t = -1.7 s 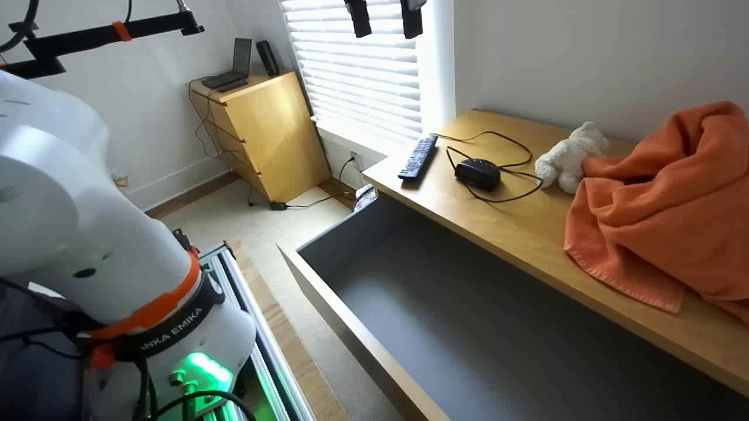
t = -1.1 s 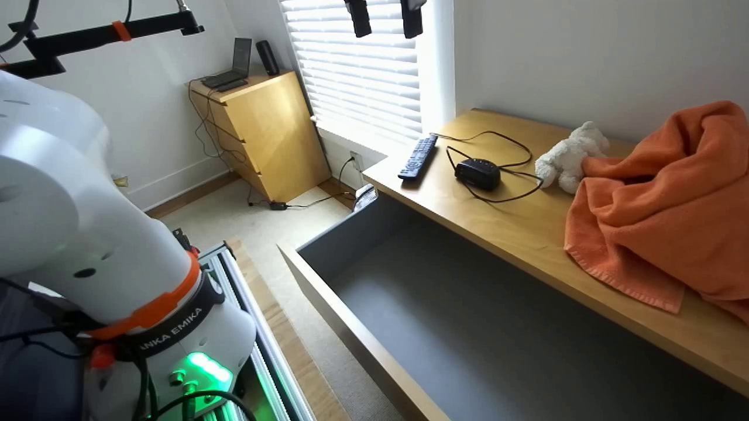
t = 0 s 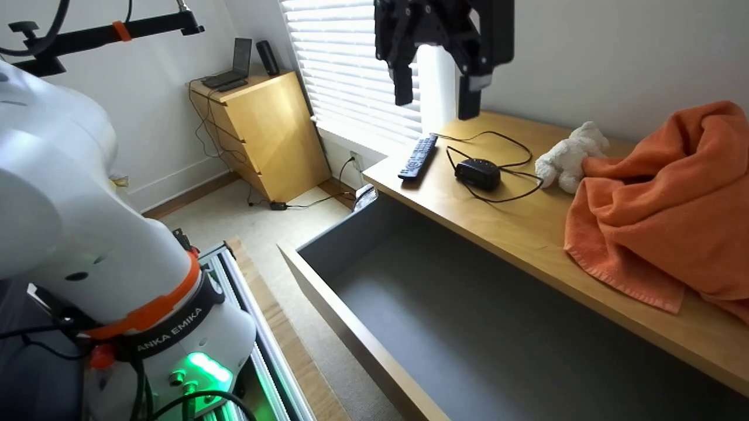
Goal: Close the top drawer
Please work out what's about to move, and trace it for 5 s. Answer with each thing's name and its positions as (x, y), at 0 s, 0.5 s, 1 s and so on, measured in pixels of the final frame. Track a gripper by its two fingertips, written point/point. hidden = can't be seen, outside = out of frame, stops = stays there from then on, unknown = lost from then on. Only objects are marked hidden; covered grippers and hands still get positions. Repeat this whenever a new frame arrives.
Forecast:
gripper: (471, 119)/(409, 108) (508, 233)/(445, 203) (505, 328)/(445, 277) (497, 369)/(446, 313) (494, 378)/(446, 320) (494, 378)/(447, 320) (510, 408)/(458, 346) outside/(452, 399) outside/(445, 413) outside outside

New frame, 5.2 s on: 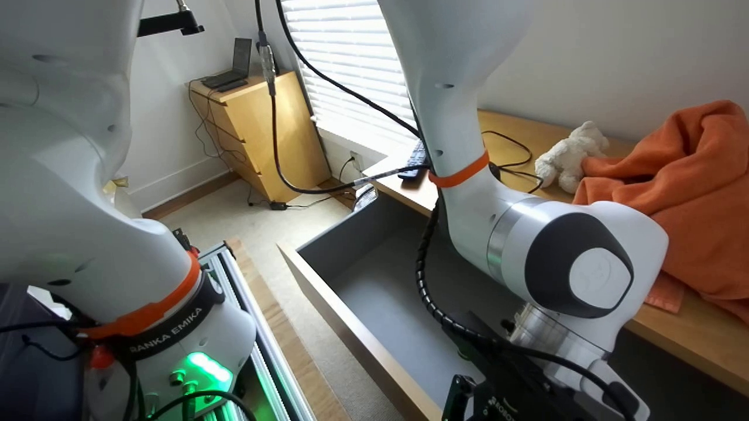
wooden drawer with grey interior: (497, 337) (498, 337) (500, 336) (507, 331) (521, 321) (531, 314) (534, 311) (541, 307) (550, 302) (554, 299) (557, 296)
gripper: outside outside outside outside outside (527, 386)/(527, 386) (528, 385)/(528, 384) (540, 361)/(540, 361) (543, 335)/(543, 334) (548, 326)/(548, 326) (549, 323)/(549, 322)

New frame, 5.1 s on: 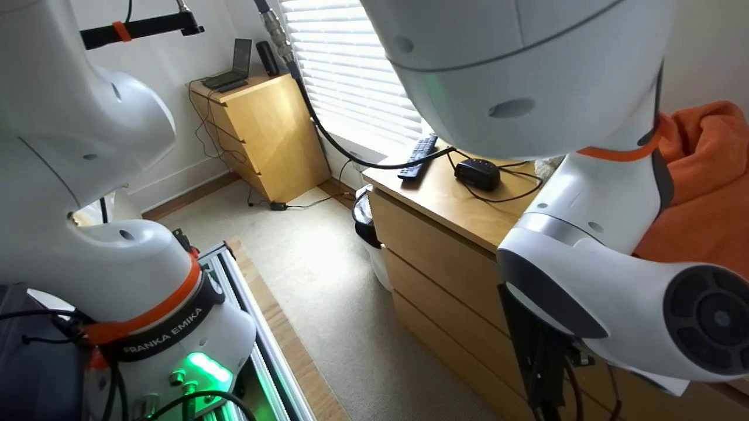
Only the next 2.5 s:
gripper: (549, 322)/(548, 321) (548, 319)/(547, 319) (544, 321)/(544, 320) (538, 323)/(538, 323) (508, 326)/(507, 326) (482, 320)/(469, 306)

